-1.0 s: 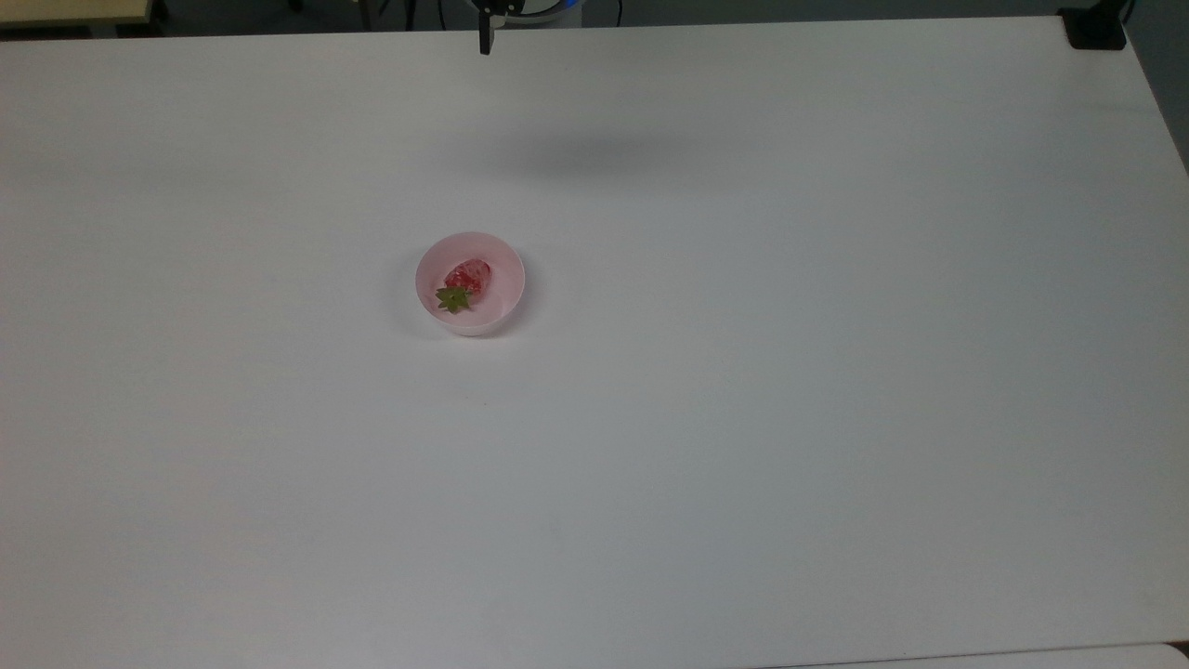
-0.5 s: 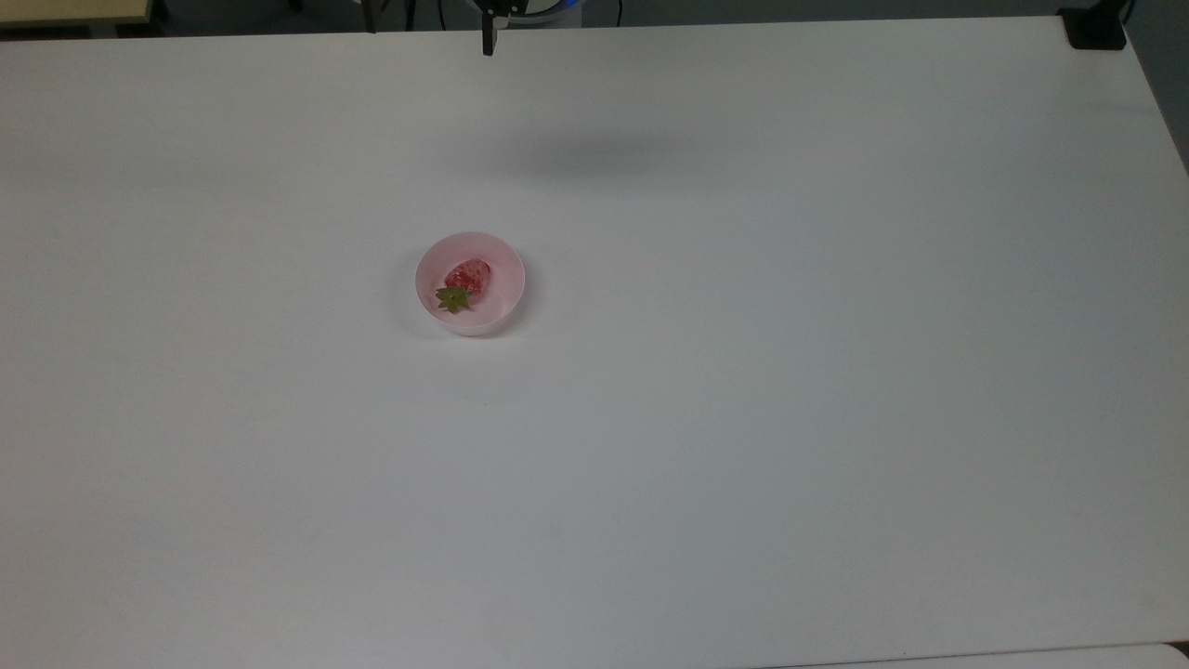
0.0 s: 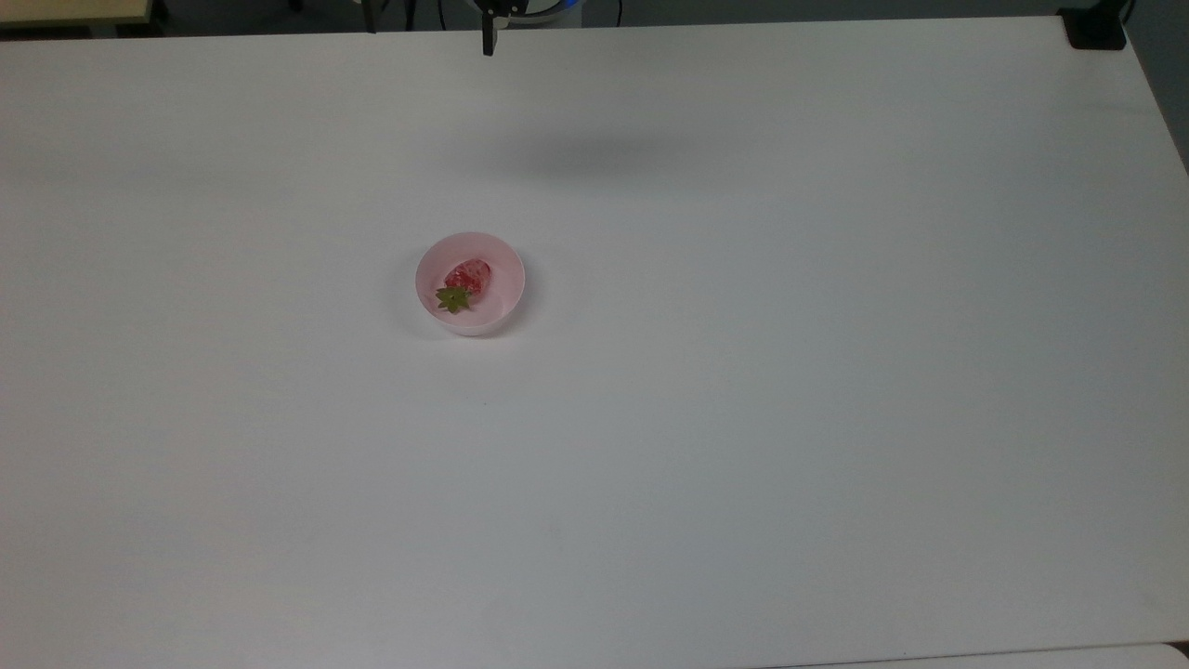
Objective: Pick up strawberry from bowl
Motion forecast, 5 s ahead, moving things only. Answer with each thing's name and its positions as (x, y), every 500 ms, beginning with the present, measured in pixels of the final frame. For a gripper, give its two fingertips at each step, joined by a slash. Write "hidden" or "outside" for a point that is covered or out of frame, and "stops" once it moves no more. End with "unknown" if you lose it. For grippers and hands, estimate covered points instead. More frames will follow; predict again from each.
toy strawberry: (464, 286) (464, 286) (464, 286) (464, 286) (464, 286) (465, 286) (468, 289) (475, 291) (472, 288) (383, 226) (266, 202)
gripper: (371, 19)/(476, 28) (375, 36)/(479, 27) (407, 133)/(499, 135) (441, 226)/(504, 234) (459, 255)/(505, 262) (461, 258)/(515, 267) (468, 262)/(517, 269) (479, 265)/(514, 270) (477, 266)/(513, 271) (396, 210)/(435, 210) (243, 200)/(282, 196)

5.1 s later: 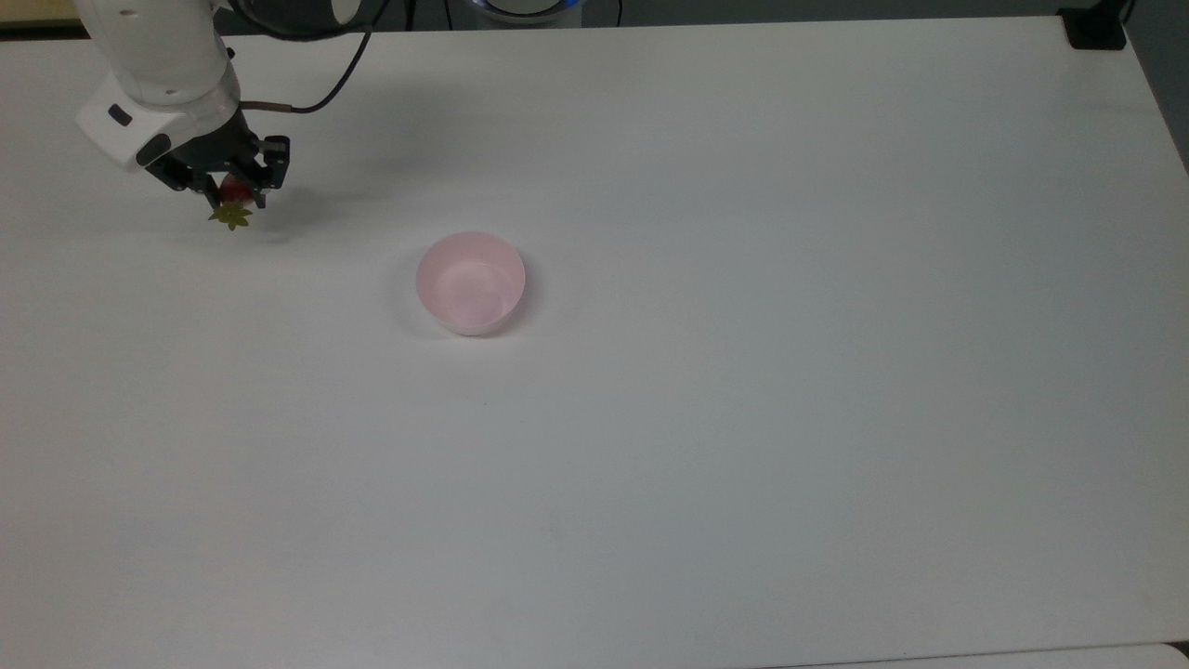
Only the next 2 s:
toy strawberry: (234, 199) (242, 212) (253, 213) stops
gripper: (232, 206)/(271, 201) (240, 221)/(277, 216) (209, 216)/(289, 209) (241, 102)/(337, 106) (372, 12)/(472, 19)

